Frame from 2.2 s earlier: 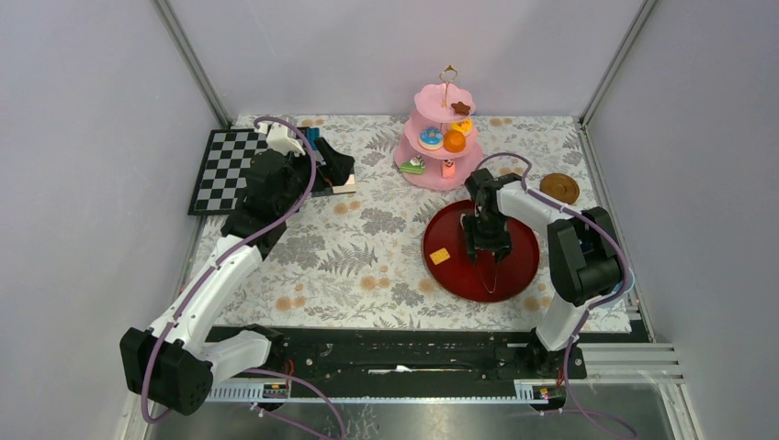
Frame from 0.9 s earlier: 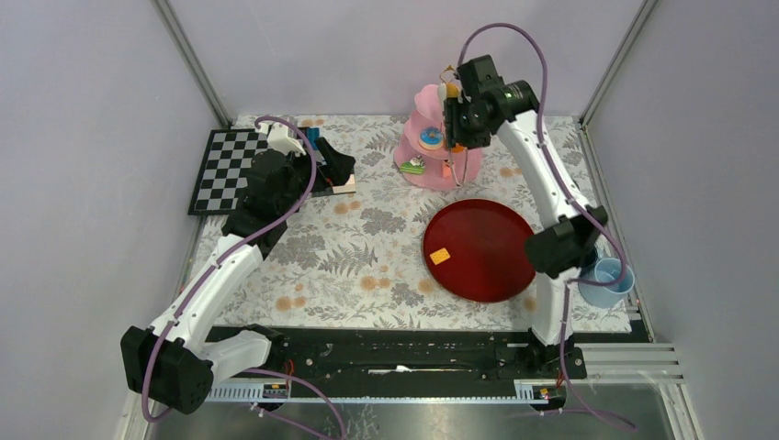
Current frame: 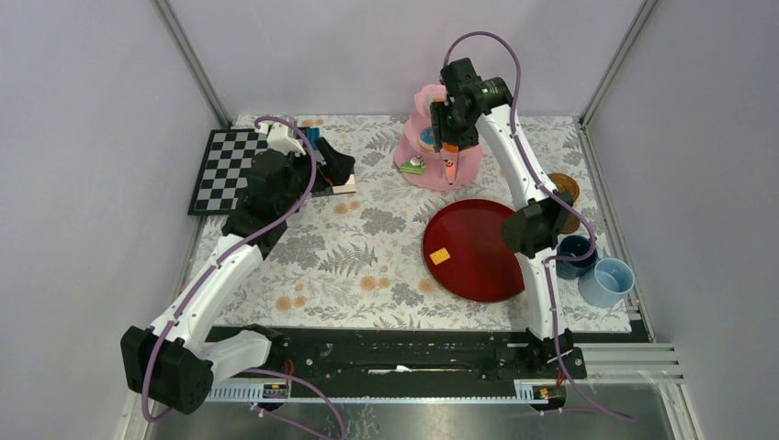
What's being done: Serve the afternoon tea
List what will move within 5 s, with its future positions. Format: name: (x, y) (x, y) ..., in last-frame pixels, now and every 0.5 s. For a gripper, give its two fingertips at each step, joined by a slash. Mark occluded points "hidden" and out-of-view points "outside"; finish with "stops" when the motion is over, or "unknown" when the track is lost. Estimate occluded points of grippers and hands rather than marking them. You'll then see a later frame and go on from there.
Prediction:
metal tongs with white tips: (446, 140) (452, 151) (467, 201) (475, 269) (464, 276) (461, 279) (460, 281) (461, 281) (469, 252) (466, 170) (456, 133)
rectangular orange biscuit: (439, 255) (439, 255) (439, 255) (439, 255) (439, 255) hidden hidden hidden hidden (458, 127) (449, 92)
robot's right gripper: (437, 150)/(457, 149) (438, 150)/(457, 148) (461, 220)/(481, 216) (469, 279)/(490, 276) (457, 289)/(479, 284) (454, 292)/(475, 286) (454, 296)/(476, 290) (457, 296)/(473, 291) (465, 277)/(481, 274) (459, 157)/(476, 156) (450, 149)/(466, 147)

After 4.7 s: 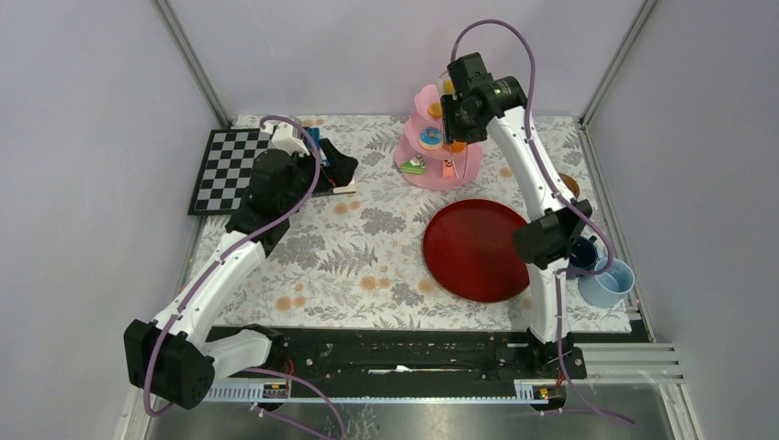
metal tongs with white tips: (456, 129) (455, 136) (458, 138) (471, 145) (486, 267) (474, 277) stops
rectangular orange biscuit: (449, 86) (448, 97) hidden (446, 108) stops
robot's left gripper: (325, 165)/(356, 160) (325, 165)/(356, 160) (325, 164)/(356, 159) (325, 164)/(356, 159) (326, 164)/(356, 159) (328, 166)/(358, 160) (328, 165)/(358, 160) (332, 150)/(364, 145) (324, 135)/(359, 132) (321, 142)/(356, 140) (325, 148)/(361, 147)
robot's right gripper: (450, 143)/(466, 141) (449, 150)/(466, 148) (445, 148)/(467, 146) (460, 157)/(482, 155) (474, 278)/(494, 281) (462, 288)/(484, 292) (458, 287)/(488, 293) (485, 233)/(518, 243) (553, 182)/(566, 191) (562, 184)/(566, 186) (556, 189)/(559, 190)

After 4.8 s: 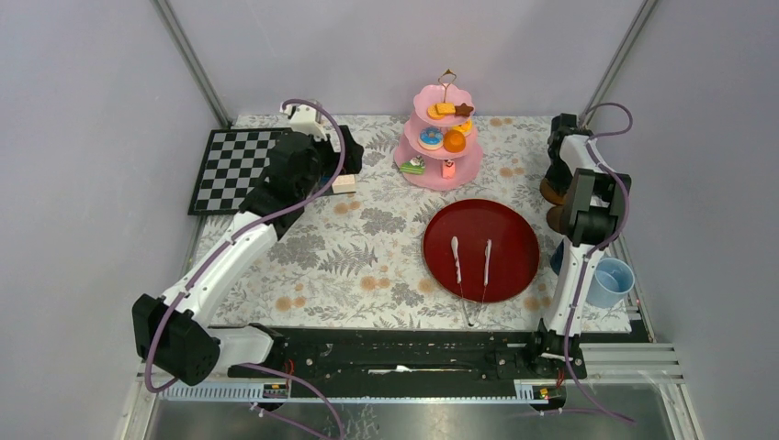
light brown wooden coaster: (559, 190) (539, 173) (521, 158) (516, 149) (510, 143) stops
robot's left gripper: (326, 148)/(361, 147) (323, 148)/(359, 146) (323, 149)/(359, 147) (325, 150)/(361, 148) (328, 150)/(364, 149) (339, 150)/(374, 150) (347, 151)/(381, 153) (351, 153)/(385, 155) (353, 154)/(387, 156) stops
robot's right gripper: (560, 194)/(564, 195) (540, 170)/(545, 173) (509, 150)/(518, 155) (496, 134)/(512, 144) (493, 125)/(512, 138) (562, 126)/(595, 149) (617, 259)/(636, 296) (617, 281)/(626, 313) (610, 290)/(613, 311) (618, 313)/(618, 313) (664, 270)/(664, 271)

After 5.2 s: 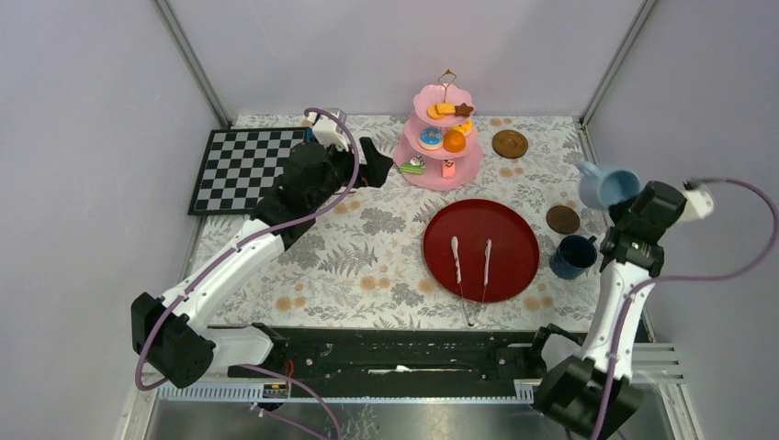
light blue mug: (607, 187) (541, 142) (537, 137) (523, 137) (511, 137) stops
robot's right gripper: (626, 202)/(626, 203) (563, 151)/(563, 152) (556, 142)/(557, 142) (541, 135)/(541, 135) (527, 139)/(527, 139) (530, 131)/(530, 132) (529, 133)/(530, 134) (526, 125)/(534, 129) (532, 111)/(563, 123) (552, 215)/(579, 235) (544, 212)/(564, 228)

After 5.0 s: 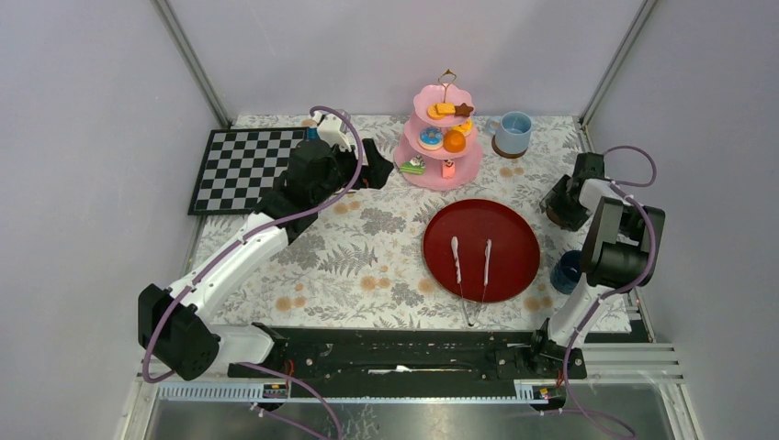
dark brown wooden coaster: (562, 213) (561, 205) (552, 201) (519, 178) (511, 175) stops
robot's right gripper: (544, 212)/(563, 226) (547, 199)/(564, 213) (531, 183)/(542, 193) (507, 166)/(511, 171) (506, 160)/(511, 165) (516, 160)/(522, 165) (517, 159)/(529, 166) (559, 166)/(592, 187) (559, 243)/(582, 271) (561, 255)/(572, 272) (566, 266)/(567, 267)

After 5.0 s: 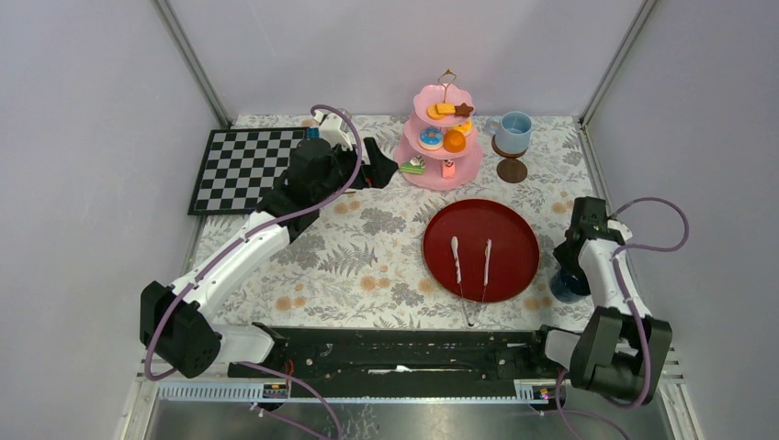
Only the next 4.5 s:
dark blue mug: (572, 282) (570, 229) (547, 198) (535, 179) (520, 166) (517, 162) stops
robot's right gripper: (565, 266)/(565, 266) (556, 224)/(556, 224) (534, 203)/(534, 203) (529, 192)/(529, 191) (515, 174)/(515, 173) (512, 171)/(512, 171) stops

